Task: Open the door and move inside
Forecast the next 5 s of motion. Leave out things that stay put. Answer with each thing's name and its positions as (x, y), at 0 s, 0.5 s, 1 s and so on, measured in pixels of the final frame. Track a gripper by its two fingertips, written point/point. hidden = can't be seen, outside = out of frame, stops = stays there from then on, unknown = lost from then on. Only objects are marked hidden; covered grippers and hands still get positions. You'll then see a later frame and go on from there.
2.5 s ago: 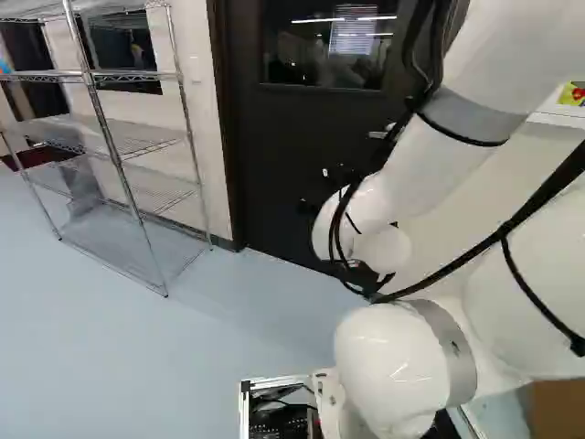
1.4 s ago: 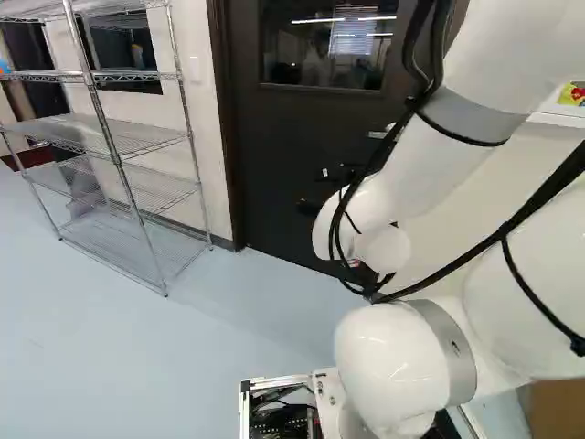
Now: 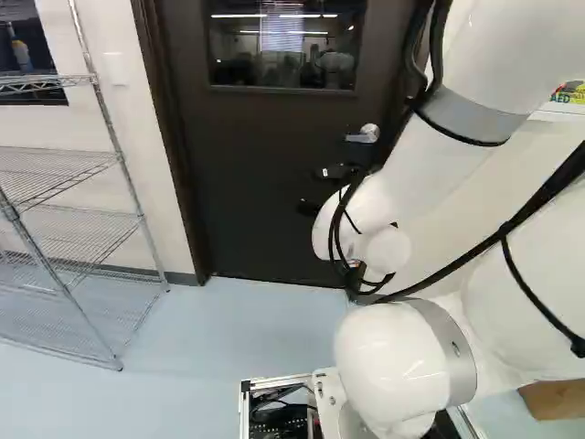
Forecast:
dark door with window and lever handle: (277, 134) (256, 138) stops
robot's right gripper: (303, 199)/(342, 197) (303, 199)/(342, 197) (302, 199)/(341, 197) (301, 195)/(340, 193) (300, 180)/(338, 179) (299, 166)/(337, 165) (298, 152)/(335, 151) (297, 139)/(334, 138) (299, 130)/(336, 130) (304, 128)/(341, 129) (310, 127)/(346, 128)

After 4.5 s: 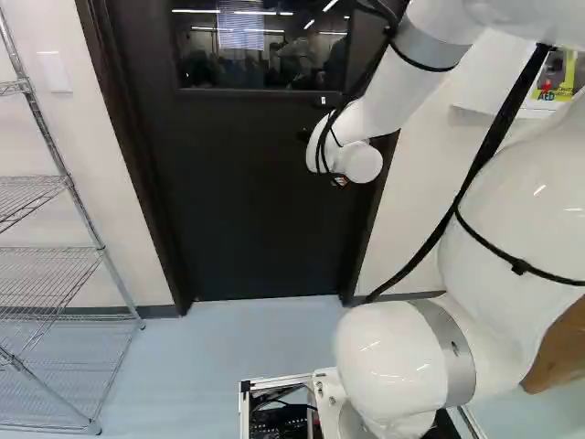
robot's right gripper: (304, 128)/(341, 129) (310, 127)/(346, 128) (311, 127)/(347, 128) (311, 135)/(346, 136) (311, 145)/(345, 146) (311, 154)/(345, 154) (308, 160)/(340, 161) (306, 164)/(337, 165) (305, 160)/(335, 161) (303, 156)/(332, 156) (301, 149)/(329, 150)

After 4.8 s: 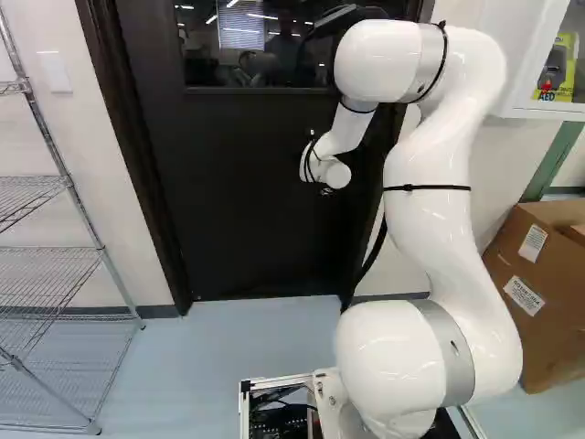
dark door with window and lever handle: (248, 134) (244, 132) (240, 131) (236, 129) stops
robot's right gripper: (302, 152)/(330, 152) (300, 146)/(327, 147) (298, 143)/(324, 144) (293, 141)/(319, 141) (291, 140)/(316, 140) (292, 143)/(319, 143) (294, 146)/(321, 146) (296, 150)/(325, 150) (297, 153)/(326, 154) (296, 157)/(327, 159) (298, 162)/(331, 163)

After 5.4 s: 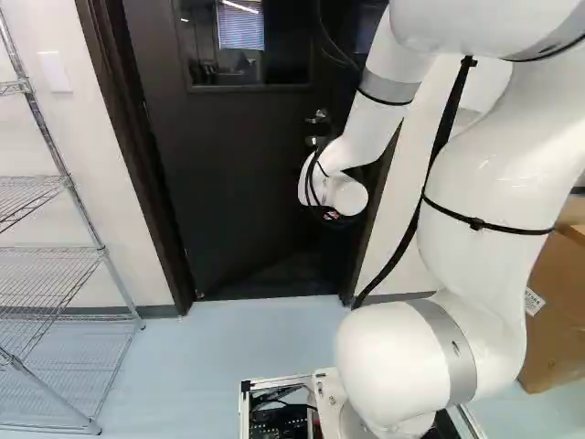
dark door with window and lever handle: (233, 128) (233, 128) (233, 128) (227, 131) (218, 136) (208, 141) (200, 147) (173, 161) (164, 167) (160, 170) (155, 174)

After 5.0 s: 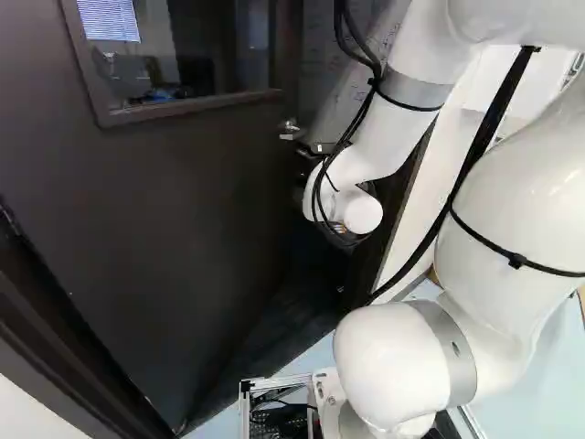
dark door with window and lever handle: (155, 174) (155, 174) (155, 174) (155, 174) (155, 174) (155, 174) (150, 173) (144, 173) (140, 172) (135, 171) (130, 170)
robot's right gripper: (302, 174)/(339, 175) (301, 170)/(336, 171) (300, 165)/(334, 167) (293, 162)/(326, 164) (285, 160)/(317, 161) (275, 158)/(307, 160) (264, 157)/(296, 158) (256, 155)/(287, 157) (251, 153)/(282, 157) (244, 152)/(275, 157) (233, 151)/(263, 156)

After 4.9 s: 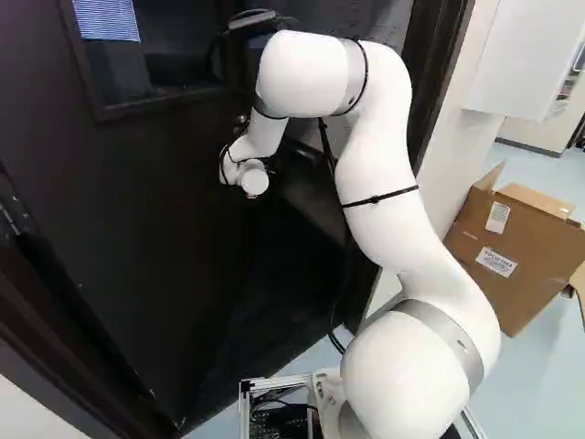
dark door with window and lever handle: (132, 170) (126, 170) (120, 169) (115, 169) (110, 169) (103, 169) (97, 170) (89, 172) (83, 174) (76, 177) (70, 179)
robot's right gripper: (235, 151)/(266, 156) (223, 151)/(253, 155) (208, 150)/(239, 153) (193, 151)/(225, 152) (177, 155)/(210, 154) (160, 160)/(196, 157) (145, 164)/(182, 159) (127, 165)/(166, 158) (114, 166)/(154, 158) (122, 168)/(161, 159) (118, 177)/(159, 163)

